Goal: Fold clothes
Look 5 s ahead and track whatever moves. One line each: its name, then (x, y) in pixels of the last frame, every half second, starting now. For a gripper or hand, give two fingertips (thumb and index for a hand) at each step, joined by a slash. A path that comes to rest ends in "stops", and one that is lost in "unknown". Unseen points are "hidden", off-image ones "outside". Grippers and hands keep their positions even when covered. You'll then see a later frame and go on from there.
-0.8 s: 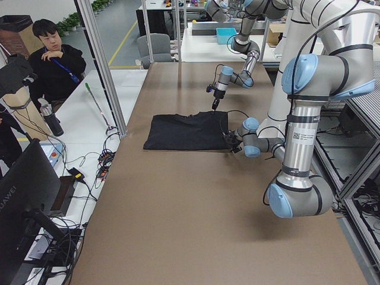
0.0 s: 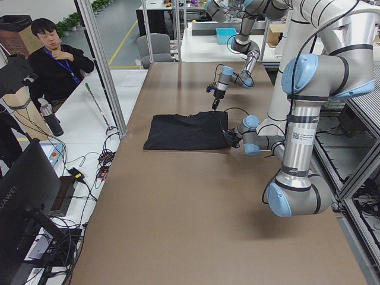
left gripper: (213, 110)/(215, 110) (214, 108)/(216, 108) (214, 104)/(216, 104) (213, 100)/(215, 100) (205, 101)/(207, 101) (196, 104)/(198, 104) (191, 107)/(192, 107) (187, 109)/(189, 109) (197, 110)/(198, 110) (189, 111)/(191, 111) (180, 112)/(181, 112)
right gripper: (229, 146)/(230, 144) (228, 139)/(229, 137) (222, 131)/(224, 129) (217, 123)/(218, 121) (201, 122)/(203, 121) (187, 127)/(189, 126) (181, 133)/(183, 133) (176, 139)/(178, 138) stops
hand on the right: (53, 51)/(50, 54) (64, 50)/(62, 50) (64, 49)/(62, 47) (65, 48)/(63, 44) (65, 45)/(65, 40) (65, 42)/(67, 38) (66, 43)/(67, 38) stops

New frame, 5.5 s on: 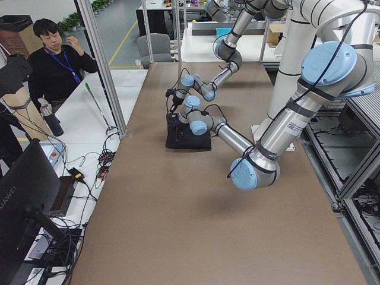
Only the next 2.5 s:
left gripper: (170, 113)/(172, 113) (171, 111)/(173, 111) (172, 108)/(174, 109) (175, 97)/(177, 98) (180, 71)/(182, 71) (183, 58)/(185, 58)
right gripper: (176, 141)/(178, 140) (175, 142)/(177, 141) (173, 143)/(175, 142) (162, 156)/(165, 156) (137, 192)/(140, 192) (124, 211)/(127, 211)

